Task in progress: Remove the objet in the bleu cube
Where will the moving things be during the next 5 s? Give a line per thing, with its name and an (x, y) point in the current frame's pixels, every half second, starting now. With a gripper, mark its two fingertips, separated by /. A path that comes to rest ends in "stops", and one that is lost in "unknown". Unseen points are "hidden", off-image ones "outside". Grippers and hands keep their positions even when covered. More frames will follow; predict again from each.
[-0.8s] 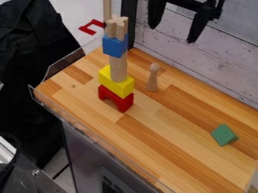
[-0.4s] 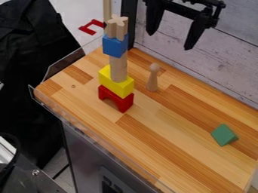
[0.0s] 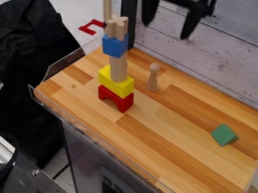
wooden star-shaped block: (117, 27) (117, 27) (117, 27) (117, 27) (117, 27) (115, 24) (136, 15) (160, 44) (188, 89) (186, 103) (190, 110)
black robot gripper: (146, 25)/(183, 38) (116, 9)/(154, 19) (96, 5)/(135, 12) (94, 16)/(134, 21) (100, 25)/(131, 29) (103, 21)/(126, 25) (125, 12)/(147, 17) (150, 39)/(171, 46) (180, 86)/(197, 95) (178, 99)/(194, 108) (180, 107)/(198, 117)

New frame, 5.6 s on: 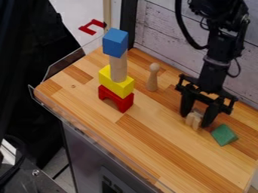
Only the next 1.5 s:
black robot gripper: (184, 116)/(204, 127) (175, 87)/(206, 100) (163, 65)/(200, 78) (148, 51)/(184, 65)

